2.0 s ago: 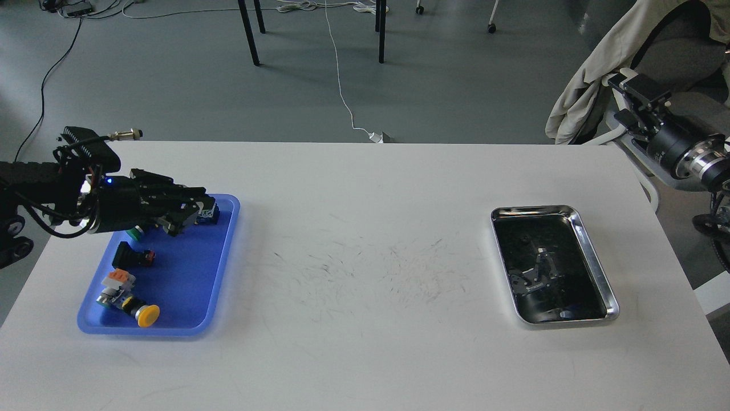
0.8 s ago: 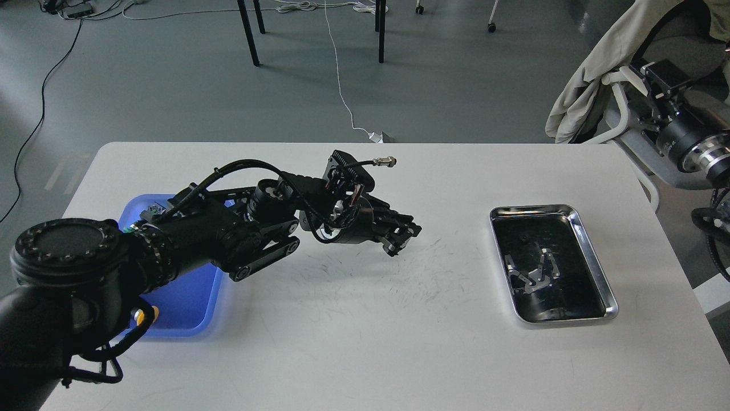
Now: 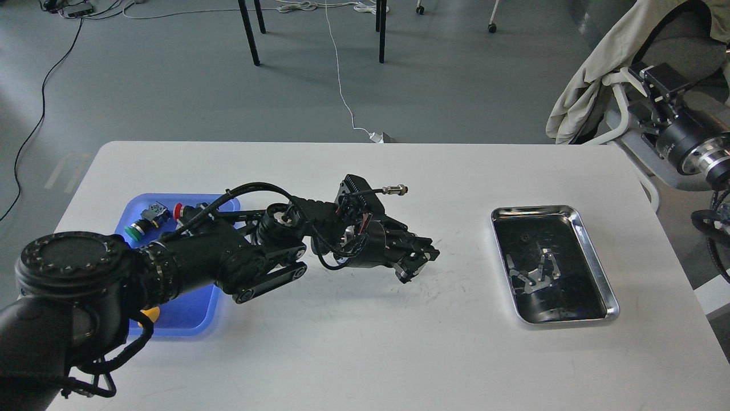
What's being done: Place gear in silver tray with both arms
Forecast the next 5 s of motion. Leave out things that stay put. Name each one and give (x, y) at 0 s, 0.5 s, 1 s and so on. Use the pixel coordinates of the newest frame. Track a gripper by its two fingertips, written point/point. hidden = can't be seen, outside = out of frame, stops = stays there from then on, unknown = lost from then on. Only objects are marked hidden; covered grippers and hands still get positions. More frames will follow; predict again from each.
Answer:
robot's left gripper: (434, 252)/(432, 249) (442, 284)/(439, 279) (443, 299)/(438, 292) (449, 295)/(438, 283) (468, 247)/(446, 233) (404, 69)/(377, 85) outside/(230, 36) (153, 19)/(168, 67) (142, 48)/(164, 96) (123, 68)/(148, 114) (93, 55)/(127, 101)
robot's right gripper: (633, 66)/(632, 103) (630, 68)/(629, 105) (630, 69)/(629, 106) (631, 70)/(630, 106) (613, 75)/(617, 110) (564, 85)/(576, 113) (484, 143)/(507, 148) (447, 197)/(472, 177) (444, 224)/(463, 190) (447, 256)/(457, 215) (442, 282)/(447, 236)

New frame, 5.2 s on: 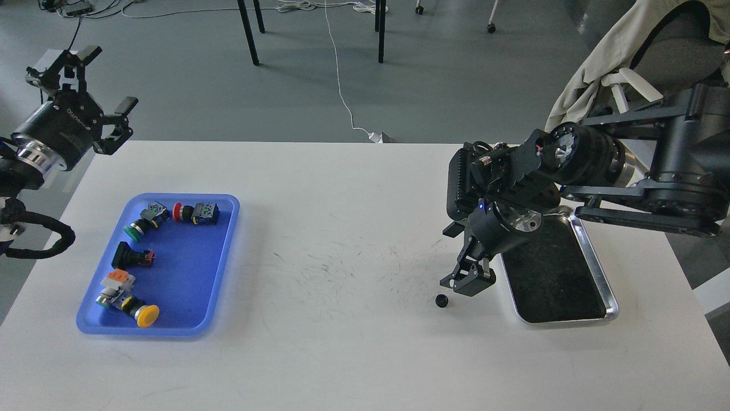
small black gear: (441, 301) (441, 301) (441, 301) (441, 301) (441, 301) (441, 301) (441, 301) (441, 301) (446, 279) (506, 249) (540, 253)
robot's left gripper: (91, 52)/(128, 98) (82, 75)/(127, 116) (81, 81)/(125, 121) (78, 77)/(124, 117) (75, 77)/(121, 116) (74, 76)/(121, 116) (73, 75)/(120, 115) (71, 75)/(118, 115) (73, 80)/(119, 119) (77, 86)/(122, 126) (78, 93)/(122, 132)
robot's right gripper: (447, 284)/(450, 238) (457, 289)/(455, 251) (458, 305)/(452, 268) (463, 317)/(457, 280) (452, 319)/(446, 284) (451, 317)/(447, 289) (447, 314)/(443, 291) (443, 306)/(442, 295) (443, 292)/(443, 292) (504, 239)/(504, 238) (557, 260)/(557, 259)

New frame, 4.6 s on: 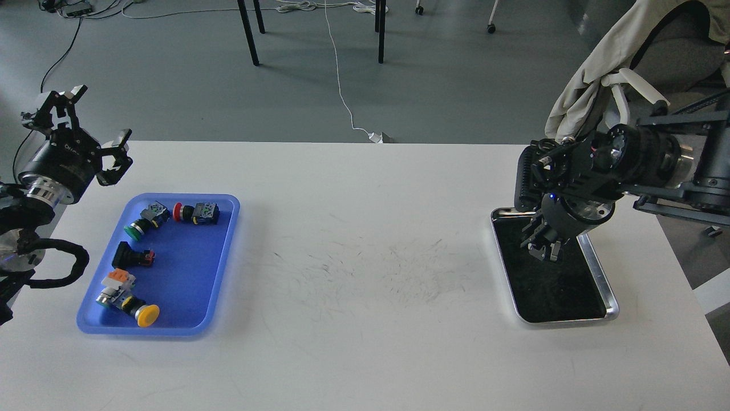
small black gear: (529, 240) (544, 258) (558, 276) (550, 276) (543, 274) stops
robot's left gripper: (78, 91)/(122, 130) (77, 92)/(121, 131) (78, 93)/(122, 132) (76, 95)/(120, 134) (74, 94)/(118, 133) (72, 101)/(116, 139) (72, 98)/(116, 137) (89, 79)/(133, 118) (136, 66)/(169, 111) (181, 66)/(213, 109) (167, 61)/(205, 102)
robot's right gripper: (527, 241)/(527, 241) (559, 264)/(559, 263) (558, 275)/(558, 274) (551, 276)/(552, 269) (540, 279)/(543, 260) (513, 240)/(529, 207) (486, 146)/(517, 135) (545, 33)/(556, 68) (518, 33)/(520, 74) (533, 13)/(515, 61) (502, 62)/(480, 105)

